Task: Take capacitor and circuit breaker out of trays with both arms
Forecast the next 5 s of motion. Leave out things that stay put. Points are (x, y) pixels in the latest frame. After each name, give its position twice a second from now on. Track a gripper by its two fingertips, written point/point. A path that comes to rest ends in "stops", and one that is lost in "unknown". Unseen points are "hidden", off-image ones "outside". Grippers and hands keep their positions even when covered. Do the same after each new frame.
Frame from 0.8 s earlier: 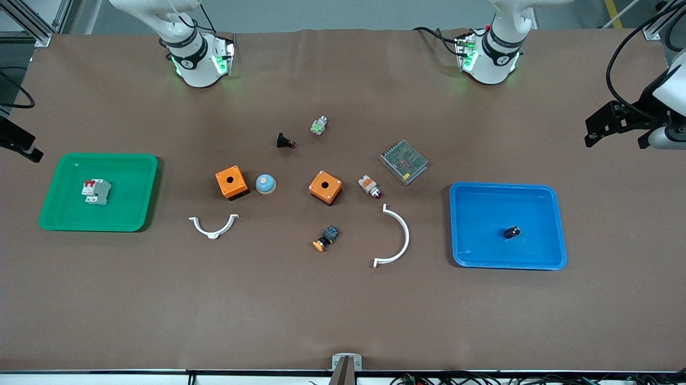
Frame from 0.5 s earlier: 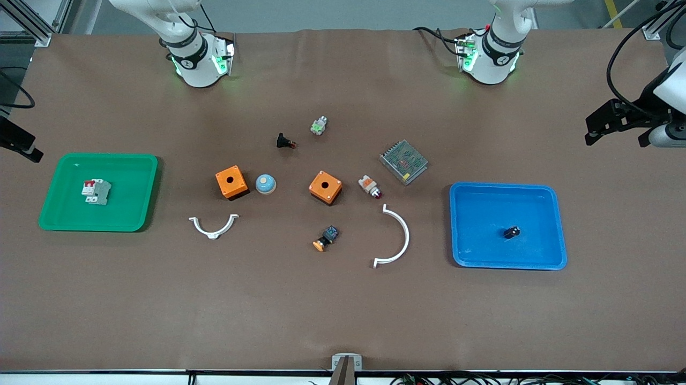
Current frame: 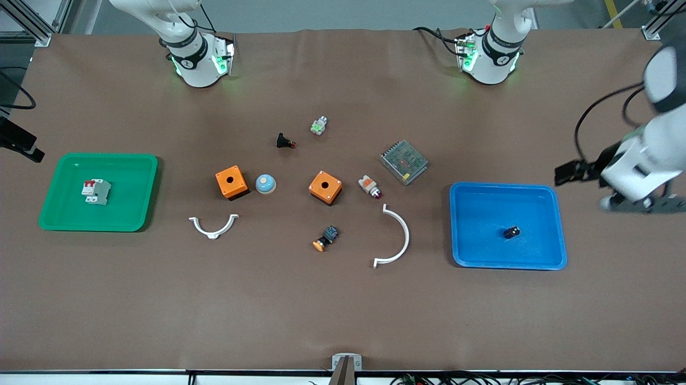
small black capacitor: (511, 232) (511, 232) (511, 232) (511, 232) (511, 232) hidden hidden hidden hidden (392, 238) (392, 238)
white and red circuit breaker: (96, 191) (96, 191) (96, 191) (96, 191) (96, 191) (96, 191) (96, 191) (88, 188) (108, 186) (184, 192) (247, 207)
robot's left gripper: (558, 183)/(598, 184) (519, 220)/(550, 221) (510, 231)/(531, 232) (506, 232)/(520, 233) (507, 236)/(518, 237) (470, 231)/(482, 231) (404, 223)/(415, 222) (379, 230)/(390, 227) (386, 240)/(397, 237) (395, 249)/(425, 240) (503, 236)/(543, 229)
robot's right gripper: outside/(41, 159) (24, 164)/(64, 168) (17, 184)/(51, 189) (32, 194)/(62, 196) (64, 193)/(92, 193) (74, 187)/(100, 187) (83, 187)/(96, 187) (82, 186)/(93, 185) (73, 176)/(88, 176) (183, 182)/(198, 183) (244, 200)/(256, 201)

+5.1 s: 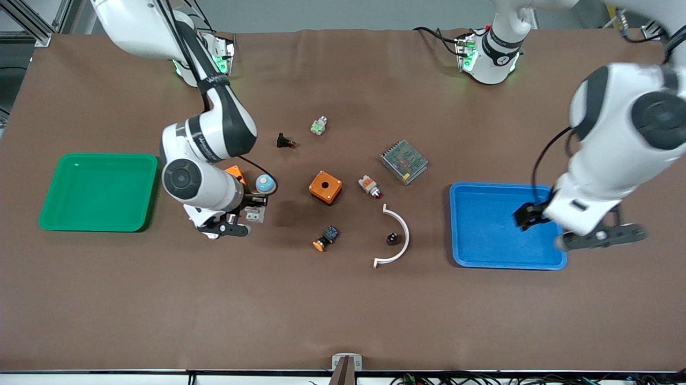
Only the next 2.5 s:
white and red circuit breaker: (255, 210) (272, 213) (276, 213) stops
robot's left gripper: (524, 227)/(566, 221) (592, 171)/(641, 168) (593, 140)/(641, 139) (582, 134)/(630, 134) (571, 132)/(618, 133) (569, 132)/(614, 133)
robot's right gripper: (248, 202)/(261, 203) (265, 206)/(277, 207) (267, 208)/(282, 209) (228, 173)/(260, 176) (139, 131)/(176, 136) (69, 139)/(104, 144)

